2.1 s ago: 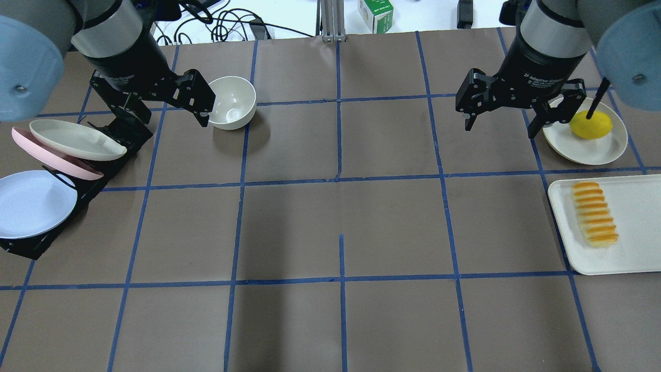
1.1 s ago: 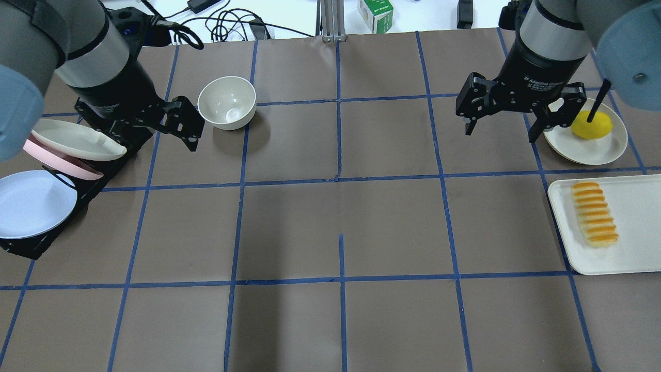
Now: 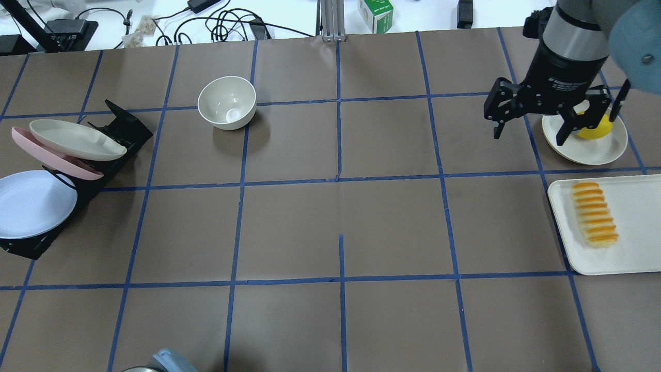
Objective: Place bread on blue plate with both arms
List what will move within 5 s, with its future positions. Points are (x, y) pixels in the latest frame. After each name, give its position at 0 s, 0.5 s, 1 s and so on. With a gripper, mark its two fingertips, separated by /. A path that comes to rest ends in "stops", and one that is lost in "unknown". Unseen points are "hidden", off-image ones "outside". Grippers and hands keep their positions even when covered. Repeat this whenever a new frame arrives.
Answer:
striped bread loaf: (595, 214) (595, 214) (595, 214) (595, 214) (595, 214) (595, 212) (597, 205) (599, 198) (580, 184) (556, 169) (540, 167)
blue plate: (30, 204) (30, 204) (30, 204) (30, 204) (30, 204) (30, 204) (31, 205) (32, 205) (25, 216) (17, 230) (79, 203)
robot's left gripper: outside outside outside outside outside outside outside outside outside outside (7, 221)/(7, 221)
robot's right gripper: (499, 136)/(557, 142) (564, 145)/(618, 149) (589, 176)/(639, 179) (593, 202)/(638, 206) (586, 208)/(628, 213) (571, 208)/(609, 214) (578, 211)/(596, 214) (590, 195)/(597, 197) (570, 163)/(576, 165) (546, 160)/(552, 161) (539, 162)/(545, 163)

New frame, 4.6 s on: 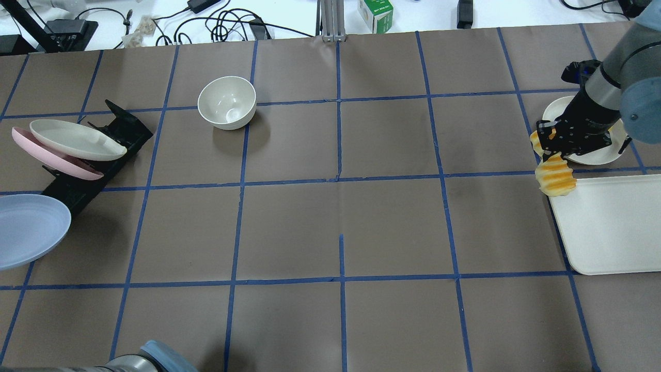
striped bread loaf: (553, 167) (538, 167) (523, 168) (494, 170) (463, 172) (420, 173) (386, 174) (352, 180) (327, 184) (324, 183) (322, 181)
blue plate: (15, 231) (88, 199) (161, 168) (237, 167) (307, 167) (327, 174) stops
robot's left gripper: outside (21, 214)/(21, 214) (149, 171)/(149, 171) (239, 172)/(239, 172) (275, 184)/(275, 184) (294, 189)/(294, 189) (269, 175)/(291, 159) (173, 155)/(218, 146) (140, 145)/(193, 142) (151, 148)/(202, 152) (138, 140)/(192, 141)
robot's right gripper: (545, 160)/(551, 161) (537, 161)/(542, 163) (511, 161)/(517, 162) (489, 162)/(495, 164) (453, 162)/(458, 164) (420, 162)/(425, 164) (383, 161)/(388, 163) (342, 168)/(346, 170) (327, 176)/(332, 177) (324, 177)/(328, 177) (316, 171)/(334, 173)

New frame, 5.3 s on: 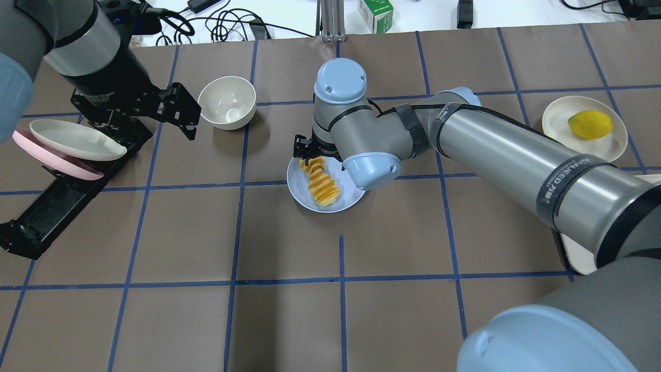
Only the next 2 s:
robot's right gripper: (310, 164)/(341, 168) (332, 145)/(371, 149) (404, 124)/(449, 130) (438, 129)/(491, 135) (452, 133)/(508, 138)

